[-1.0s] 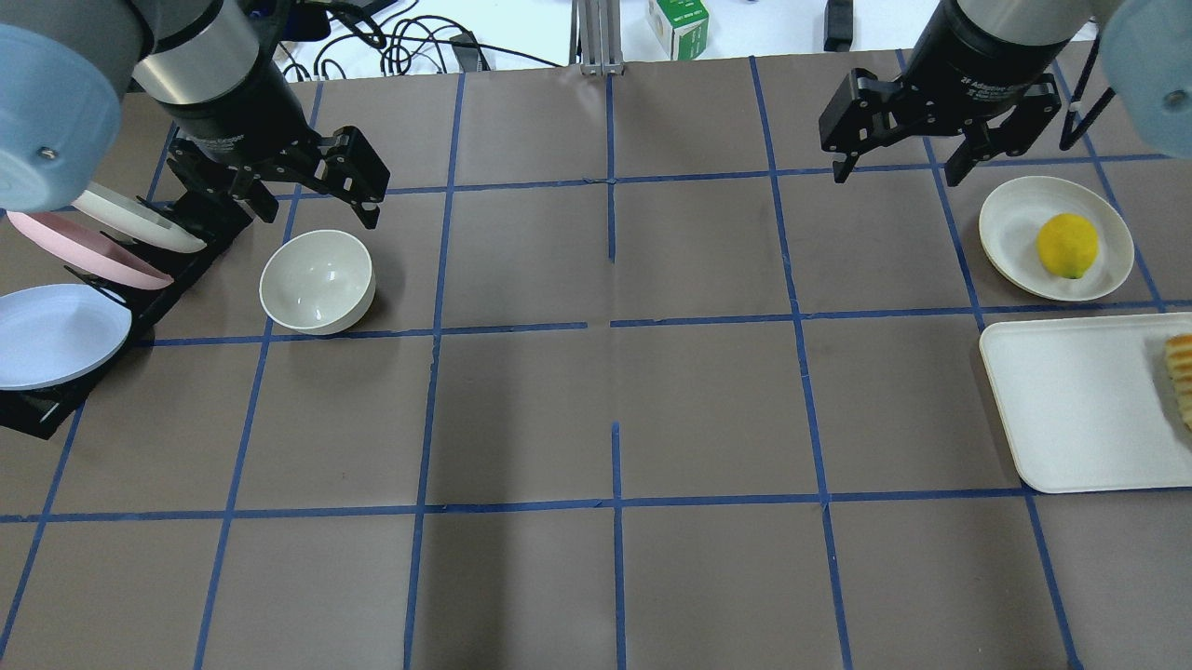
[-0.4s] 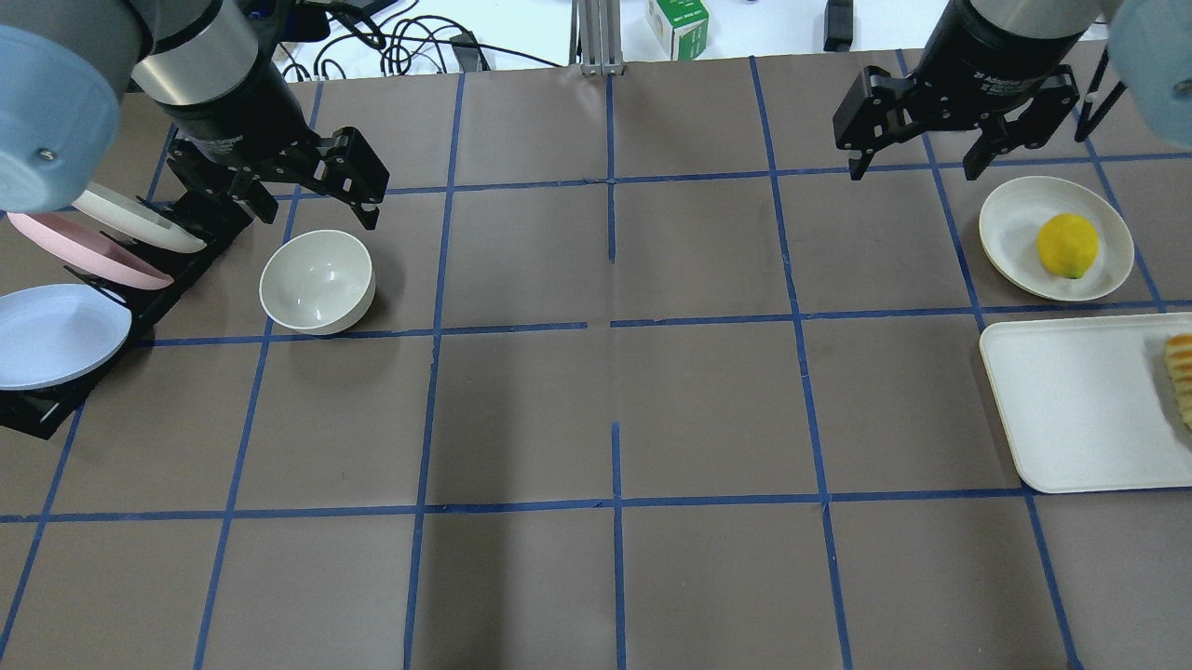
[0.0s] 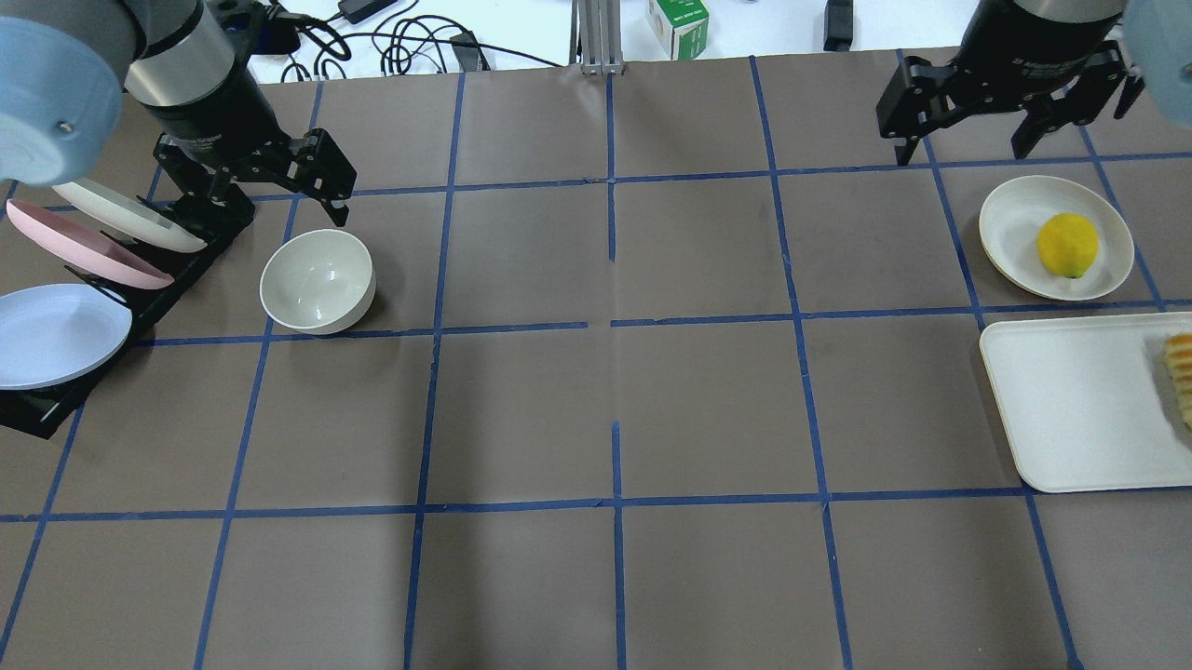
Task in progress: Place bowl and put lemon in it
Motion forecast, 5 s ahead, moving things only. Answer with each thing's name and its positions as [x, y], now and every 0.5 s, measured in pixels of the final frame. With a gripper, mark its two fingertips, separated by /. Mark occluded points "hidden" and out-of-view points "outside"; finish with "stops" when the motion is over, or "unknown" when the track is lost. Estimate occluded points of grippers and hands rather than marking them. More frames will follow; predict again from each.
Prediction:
white bowl: [317, 281] [317, 281] [317, 281] [317, 281] [317, 281] [323, 280] [333, 271] [396, 263] [540, 255] [611, 272] [608, 280]
yellow lemon: [1067, 246] [1067, 246] [1067, 246] [1067, 246] [1071, 247] [1096, 234] [1155, 191] [1159, 166] [1083, 166] [936, 171] [889, 176]
robot's left gripper: [253, 219]/[337, 220] [237, 231]/[305, 230] [247, 252]/[308, 254] [243, 284]/[302, 284] [260, 298]/[302, 297] [287, 293]/[287, 293] [283, 284]/[283, 284] [358, 267]/[358, 267] [519, 268]/[519, 268] [569, 293]/[569, 293] [555, 292]/[555, 292]
robot's right gripper: [915, 156]/[1022, 149] [1066, 149]/[1162, 137] [1076, 187]/[1151, 174] [1033, 234]/[1095, 224] [1040, 249]/[1098, 240] [1056, 242]/[1095, 236] [1124, 194]/[1171, 186] outside [1031, 167]/[1096, 165] [865, 175]/[929, 178] [847, 179]/[910, 182]

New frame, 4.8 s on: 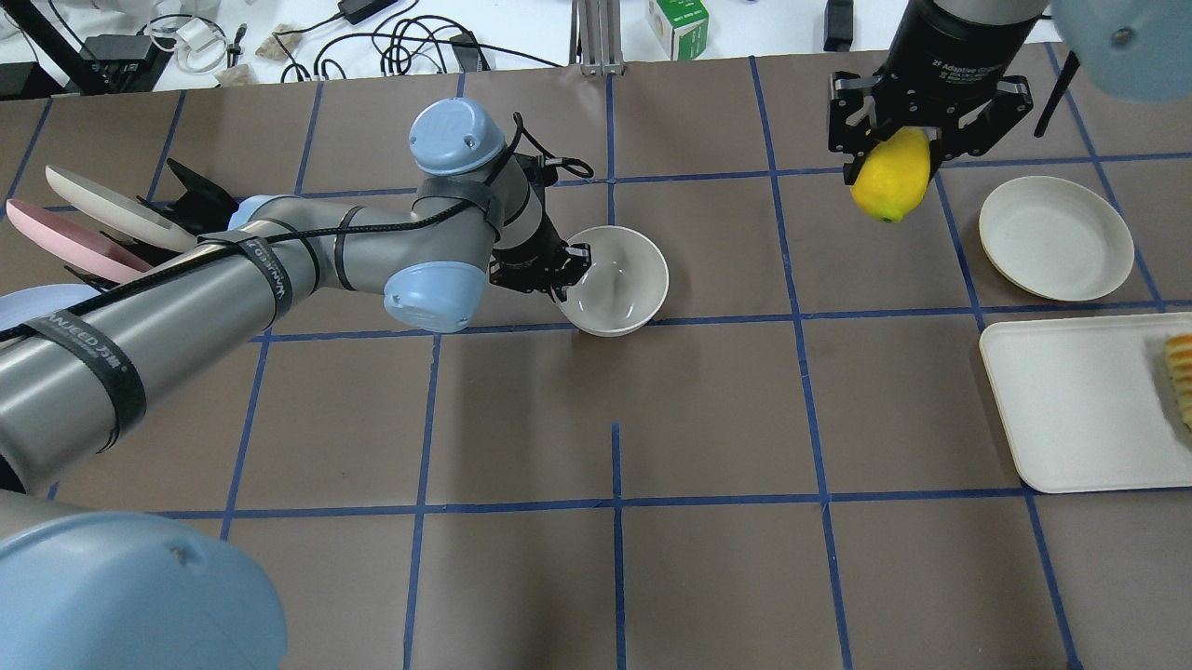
yellow lemon: [892, 175] [884, 177] [880, 175] [728, 193] [615, 268] [597, 289] stops
robot's left gripper: [561, 294]/[561, 294] [555, 292]/[555, 292] [526, 288]/[576, 279] [421, 246]/[490, 237] [282, 232]/[371, 232] [255, 235]/[349, 235] [240, 197]/[335, 200] [239, 196]/[334, 197] [241, 200]/[336, 202] stops
robot's right gripper: [850, 178]/[913, 181] [842, 181]/[905, 184] [835, 177]/[896, 180] [696, 195]/[748, 196] [586, 272]/[630, 271] [575, 290]/[616, 288] [576, 299]/[616, 297] [563, 283]/[625, 280] [569, 249]/[653, 245] [598, 249]/[697, 245] [719, 178]/[823, 185]

